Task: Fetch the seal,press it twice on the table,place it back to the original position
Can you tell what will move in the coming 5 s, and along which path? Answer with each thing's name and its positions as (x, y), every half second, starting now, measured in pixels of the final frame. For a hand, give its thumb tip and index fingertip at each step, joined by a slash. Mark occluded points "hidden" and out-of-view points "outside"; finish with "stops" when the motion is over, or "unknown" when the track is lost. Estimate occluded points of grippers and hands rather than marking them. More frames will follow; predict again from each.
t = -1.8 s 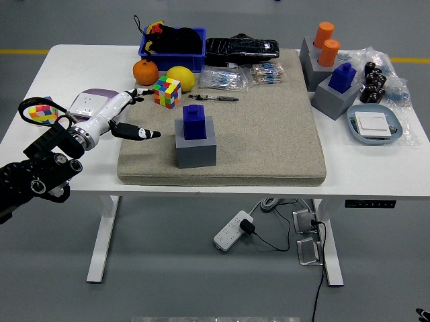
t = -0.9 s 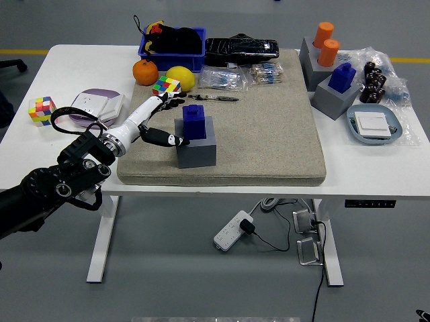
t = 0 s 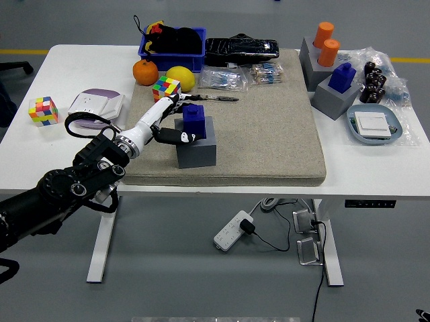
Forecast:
blue square seal with knob: (194, 123) (194, 123) (195, 121) (186, 105) (153, 96) (135, 119) (138, 137) (138, 139) (136, 137) (147, 116) (184, 85)
left robot hand: (200, 137)/(202, 99) (201, 133)/(201, 101) (202, 129)/(201, 100) (190, 115)/(192, 83) (156, 106)/(157, 75) (138, 127)/(138, 99) (142, 144)/(140, 118) (144, 147)/(137, 122) (143, 147)/(133, 120) (151, 128)/(144, 98) (187, 98)/(181, 63)

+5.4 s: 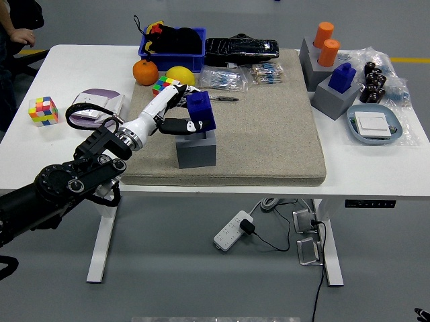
blue square seal with knob: (201, 112) (193, 115) (194, 120) (195, 121) (194, 120) (195, 123) stops
left robot hand: (206, 124)/(201, 92) (198, 128)/(194, 96) (198, 132)/(194, 100) (200, 134)/(195, 101) (199, 132)/(194, 100) (200, 135)/(196, 104) (201, 139)/(199, 105) (203, 144)/(200, 106) (209, 129)/(197, 92) (139, 96)/(115, 63) (77, 83)/(46, 53)

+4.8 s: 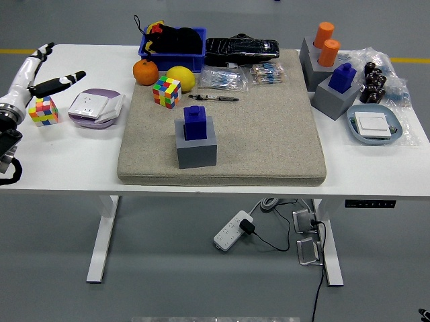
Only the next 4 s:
left robot hand: (85, 74)/(53, 44) (65, 96)/(35, 65) (68, 103)/(44, 74) (68, 103)/(45, 76) (67, 99)/(44, 72) (65, 96)/(43, 69) stops

